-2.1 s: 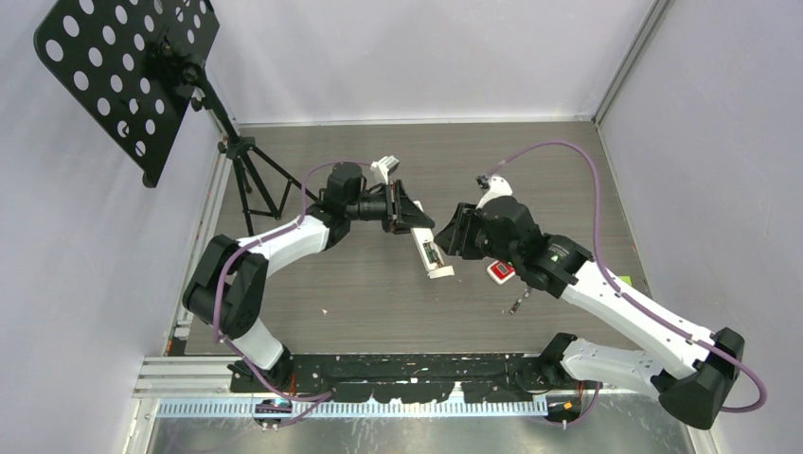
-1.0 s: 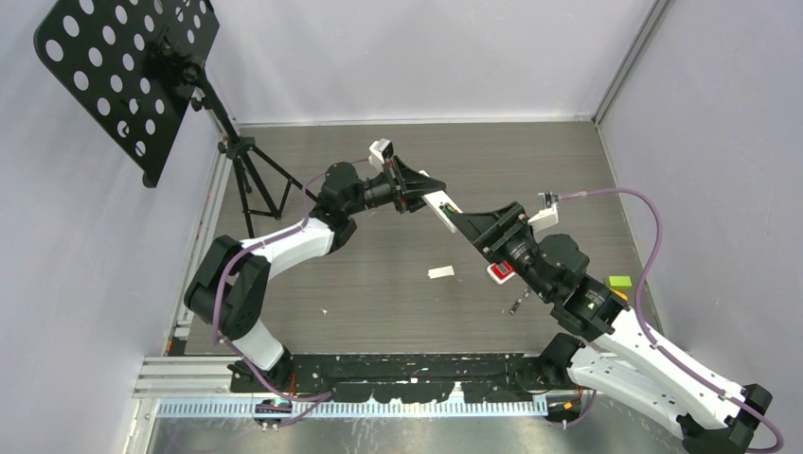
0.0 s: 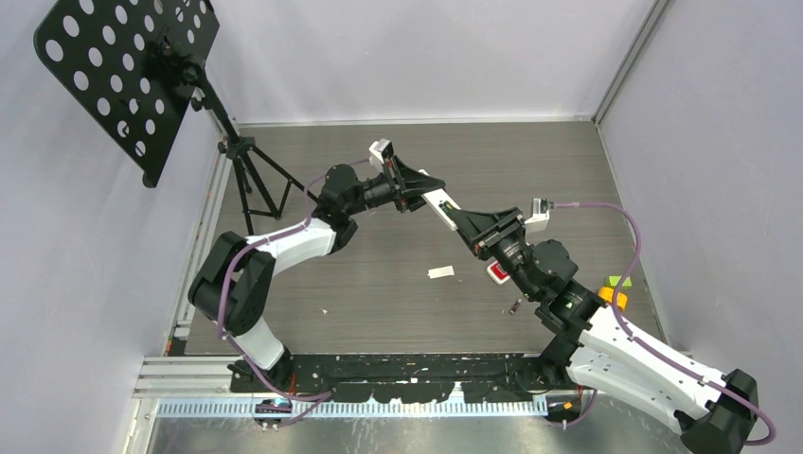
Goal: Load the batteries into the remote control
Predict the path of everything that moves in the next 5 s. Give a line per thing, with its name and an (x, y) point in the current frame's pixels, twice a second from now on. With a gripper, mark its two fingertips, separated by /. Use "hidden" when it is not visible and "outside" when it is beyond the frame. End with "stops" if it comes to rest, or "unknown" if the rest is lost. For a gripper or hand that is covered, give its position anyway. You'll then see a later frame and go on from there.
slim white remote control: (439, 201) (440, 209) (439, 216) (437, 219) (433, 221) (416, 227) (400, 242) (400, 259) stops
robot's left gripper: (446, 190)/(445, 184) (446, 195)/(446, 190) (443, 205)/(444, 201) (442, 209)/(444, 206) (441, 209)/(443, 206) (419, 215)/(423, 212) (401, 230)/(406, 228) (398, 251)/(402, 248) (392, 257)/(403, 249) (370, 261)/(390, 248) (364, 266)/(387, 255)
robot's right gripper: (451, 210)/(452, 216) (450, 212)/(455, 227) (455, 224)/(463, 233) (449, 231)/(461, 233) (446, 234)/(455, 236) (447, 234)/(469, 238) (448, 253)/(473, 249) (440, 267)/(460, 252) (439, 268)/(459, 257) (437, 269)/(458, 258) (444, 280)/(462, 266)

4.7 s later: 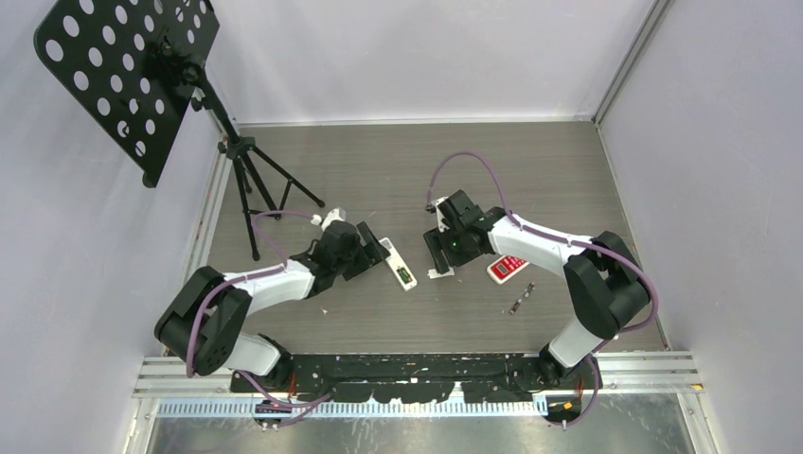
small white battery cover: (440, 272) (440, 269) (443, 264) (448, 257) (452, 257) (452, 261) (446, 261) (443, 261) (440, 258) (439, 255) (442, 236)
robot's left gripper: (365, 264)/(387, 251) (363, 264)/(386, 253) (360, 255)/(382, 244) (363, 254)/(385, 243) (377, 251)/(395, 242) (401, 250)/(414, 242) (421, 254)/(432, 248) (427, 253)/(436, 246) (436, 252)/(438, 250) (437, 251)/(438, 250) (438, 229)/(439, 229)
robot's right gripper: (439, 270)/(459, 260) (444, 277)/(461, 262) (442, 266)/(455, 255) (446, 259)/(457, 253) (450, 258)/(457, 255) (449, 262)/(457, 258) (442, 263)/(450, 259) (439, 262)/(446, 259) (437, 260)/(444, 257) (435, 265)/(457, 259) (448, 241)/(462, 255)

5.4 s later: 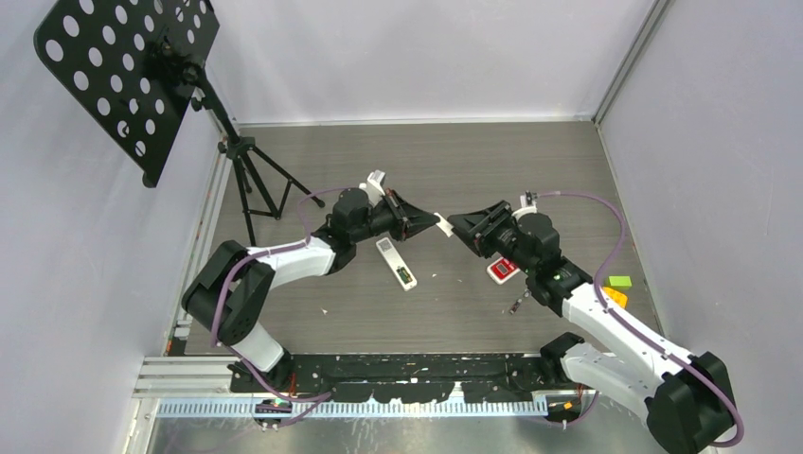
small white battery cover: (443, 225) (442, 220) (441, 217) (444, 228) (450, 239) (453, 247) (446, 252) (428, 257) (424, 257) stops
robot's left gripper: (438, 219)/(438, 218) (436, 214)/(436, 213) (437, 212)/(437, 211) (425, 227)/(434, 214) (376, 264)/(377, 263) (389, 279)/(394, 278) (407, 269)/(412, 268) (381, 266)/(398, 262) (366, 261)/(384, 254) stops
robot's right gripper: (450, 218)/(453, 228) (453, 218)/(458, 232) (446, 218)/(447, 225) (448, 224)/(448, 224) (455, 238)/(455, 239) (455, 244)/(455, 244) (448, 249)/(448, 249) (428, 252)/(429, 252) (418, 251)/(418, 251) stops

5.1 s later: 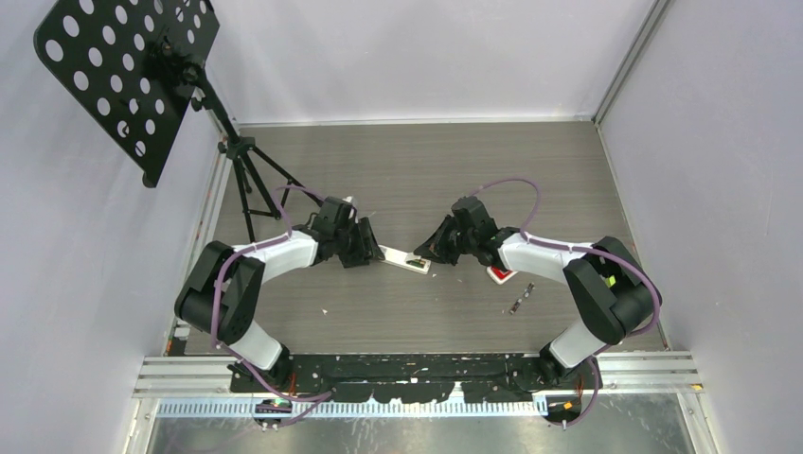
robot's left gripper: (369, 261)/(383, 256) (369, 259)/(384, 254) (365, 257)/(381, 252) (364, 253)/(382, 248) (364, 254)/(382, 249) (362, 250)/(380, 245) (365, 250)/(380, 246) (368, 250)/(380, 247) (373, 250)/(382, 248) (371, 251)/(381, 248) (348, 235)/(377, 227)
robot's right gripper: (417, 254)/(417, 254) (417, 254)/(417, 254) (417, 255)/(417, 256) (416, 256)/(417, 257) (418, 261)/(427, 268) (424, 263)/(434, 270) (428, 264)/(432, 267) (428, 267)/(431, 268) (428, 267)/(429, 267) (426, 265)/(429, 267) (462, 235)/(483, 247)

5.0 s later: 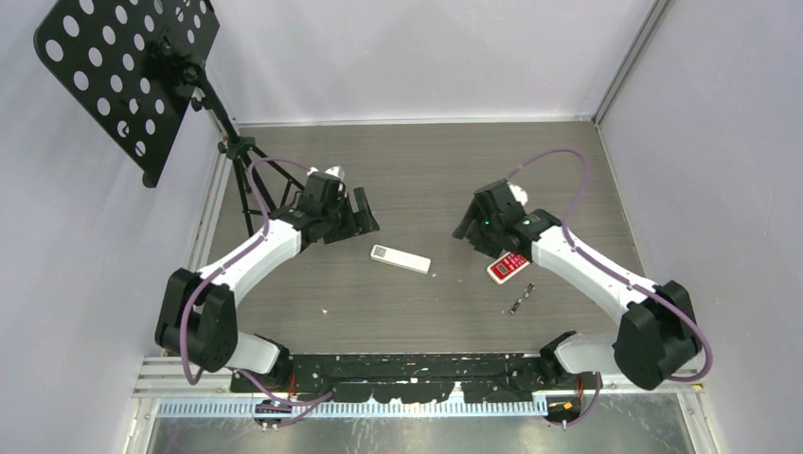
slim white remote control: (400, 260) (400, 260) (400, 260) (410, 245) (422, 228) stops
small white battery cover: (418, 265) (418, 265) (418, 265) (427, 251) (438, 234) (442, 228) hidden hidden (442, 228) hidden hidden
red-faced remote with white back: (509, 263) (509, 263) (509, 263) (504, 259) (498, 252) (479, 246) (452, 236) (436, 241) (426, 254) stops
robot's left gripper: (350, 235)/(378, 227) (362, 270)/(379, 267) (376, 267)/(395, 266) (392, 246)/(412, 245) (406, 226)/(425, 225) (398, 247)/(425, 246) (419, 247)/(439, 244) (415, 252)/(435, 248) (401, 247)/(425, 245) (366, 250)/(394, 246) (349, 246)/(377, 239)
robot's right gripper: (456, 235)/(477, 247) (503, 249)/(527, 266) (501, 249)/(524, 269) (500, 252)/(519, 270) (494, 243)/(509, 258) (474, 238)/(487, 254) (437, 225)/(449, 238) (438, 231)/(442, 236) (436, 246)/(443, 254) (418, 254)/(449, 254) (418, 260)/(445, 250)

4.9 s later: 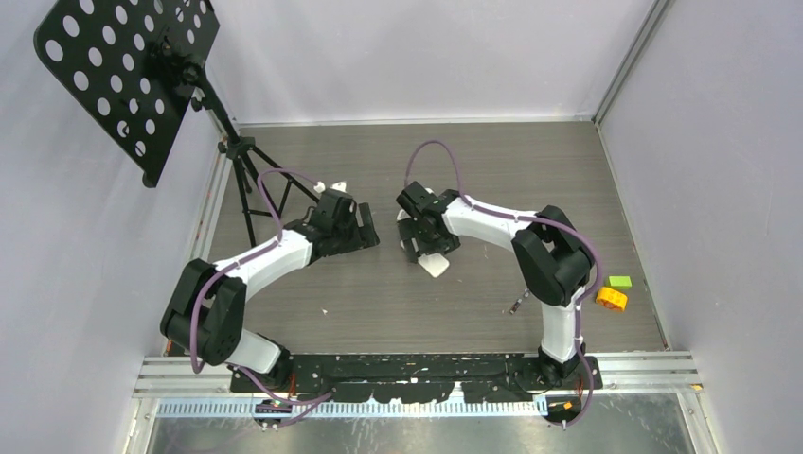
red-faced remote with white back: (425, 256) (427, 256) (426, 255) (411, 247) (404, 244) (413, 250) (420, 264) (422, 284) (420, 289) (419, 249) (417, 228)
robot's left gripper: (350, 246)/(378, 239) (348, 243)/(376, 236) (348, 245)/(376, 238) (376, 255)/(400, 251) (390, 251)/(404, 248) (403, 261)/(407, 261) (409, 271)/(413, 273) (410, 292)/(412, 294) (407, 301)/(407, 304) (409, 250)/(423, 260) (418, 226)/(426, 227)
robot's right gripper: (418, 260)/(445, 251) (418, 258)/(443, 249) (419, 259)/(438, 253) (404, 236)/(424, 244) (392, 234)/(405, 251) (404, 236)/(429, 254) (436, 257)/(460, 261) (436, 288)/(455, 284) (438, 295)/(439, 293) (436, 250)/(438, 250) (425, 237)/(426, 237)

